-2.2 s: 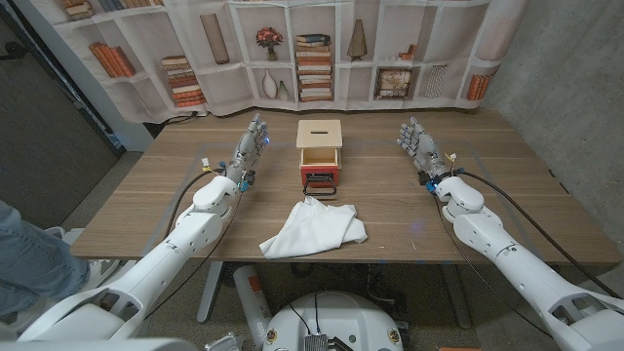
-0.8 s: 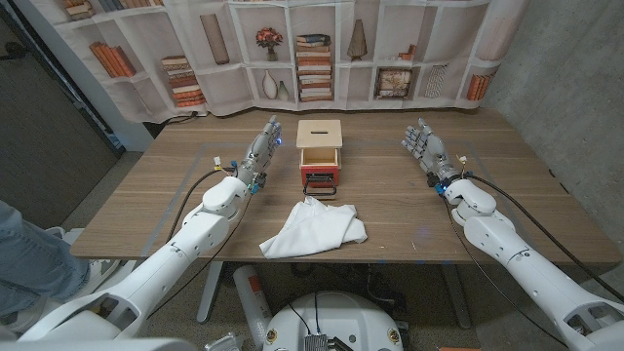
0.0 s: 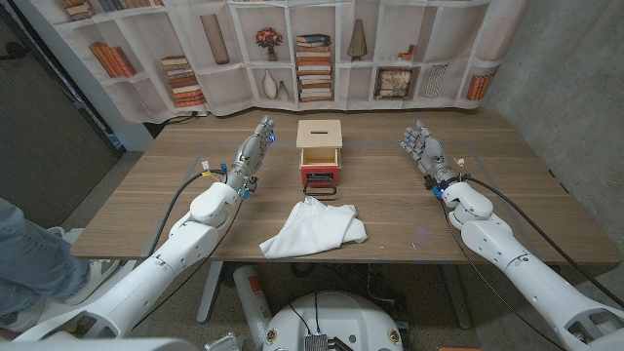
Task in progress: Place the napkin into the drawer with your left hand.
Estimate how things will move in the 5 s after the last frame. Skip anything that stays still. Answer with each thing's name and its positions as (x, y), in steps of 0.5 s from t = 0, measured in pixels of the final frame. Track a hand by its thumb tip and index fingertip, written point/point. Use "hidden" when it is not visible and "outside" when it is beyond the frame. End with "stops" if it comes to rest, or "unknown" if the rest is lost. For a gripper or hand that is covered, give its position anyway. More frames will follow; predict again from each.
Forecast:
left robot hand: (266, 117)/(272, 122) (264, 119)/(270, 121) (263, 123)/(270, 121) (266, 128)/(272, 123) (270, 131)/(275, 125) (274, 135)/(279, 127) (278, 141)/(283, 130) (286, 148)/(289, 133) (296, 155)/(300, 137) (305, 163)/(307, 143) (312, 173)/(311, 149)

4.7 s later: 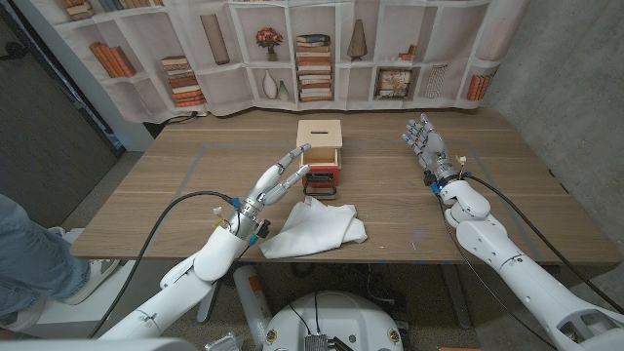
left robot hand: (308, 168)/(309, 146) (315, 176)/(312, 151) (321, 184)/(316, 156) (329, 191)/(323, 161) (337, 198)/(329, 166) (343, 205)/(333, 170) (345, 211)/(336, 175) (347, 217)/(339, 179) (348, 222)/(341, 183) (349, 227)/(341, 187) (349, 232)/(341, 192)

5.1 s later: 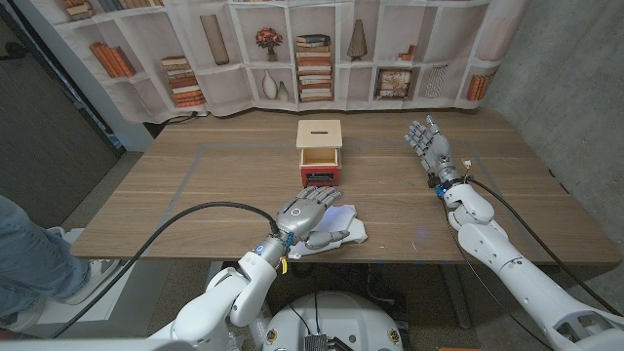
left robot hand: (349, 233)/(341, 193) (349, 234)/(342, 194) (350, 236)/(343, 197) (349, 241)/(344, 202) (350, 245)/(346, 206) (350, 246)/(347, 209) (348, 247)/(348, 211) (348, 243)/(349, 213) (342, 238)/(348, 215) (336, 233)/(344, 217) (334, 231)/(339, 219)

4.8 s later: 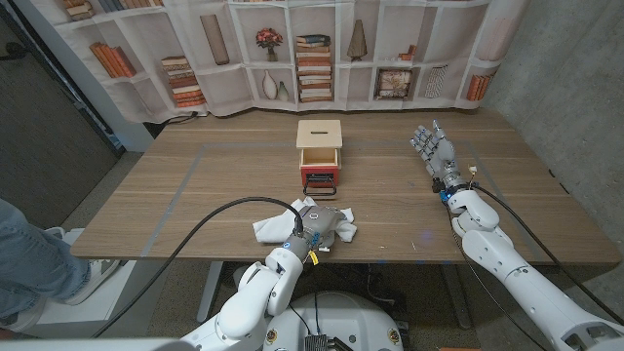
white cloth napkin: (305, 225) (303, 225) (301, 226) (301, 228) (299, 226) (297, 221) (296, 216) (295, 212) (294, 207) (292, 200) (292, 193)
left robot hand: (334, 231)/(340, 218) (333, 230)/(338, 219) (331, 229)/(336, 220) (331, 228)/(336, 219) (330, 224)/(335, 215) (328, 218)/(333, 209) (328, 213)/(333, 204) (328, 208)/(333, 199) (328, 203)/(333, 194) (327, 196)/(333, 187) (327, 188)/(333, 178)

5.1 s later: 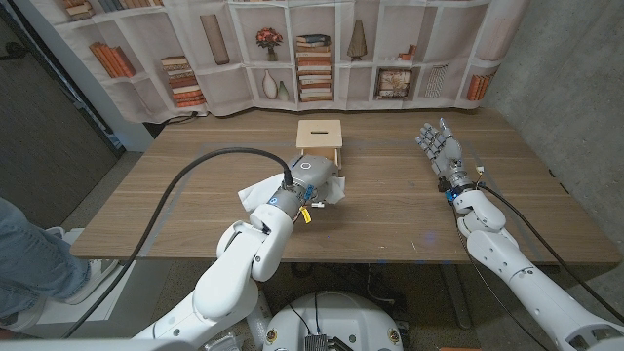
white cloth napkin: (292, 191) (289, 182) (284, 176) (279, 169) (275, 163) (272, 156) (271, 152) (273, 148) (276, 143) (280, 140) (283, 141)
left robot hand: (328, 186)/(333, 176) (324, 178)/(330, 169) (319, 172)/(325, 162) (315, 165)/(320, 156) (310, 159)/(316, 149) (307, 153)/(313, 143) (305, 149)/(312, 139) (307, 145)/(313, 136) (310, 141)/(316, 132) (313, 139)/(319, 131) (316, 140)/(322, 132)

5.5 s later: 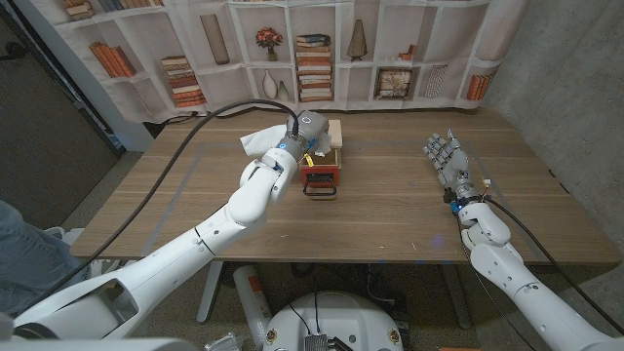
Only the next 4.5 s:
white cloth napkin: (287, 142) (291, 147) (295, 151) (297, 156) (299, 162) (301, 165) (304, 167) (311, 167) stops
left robot hand: (319, 141)/(325, 133) (323, 146)/(328, 138) (326, 151)/(331, 143) (328, 154)/(333, 146) (332, 156)/(336, 144) (336, 155)/(336, 141) (337, 154)/(336, 137) (337, 157)/(335, 135) stops

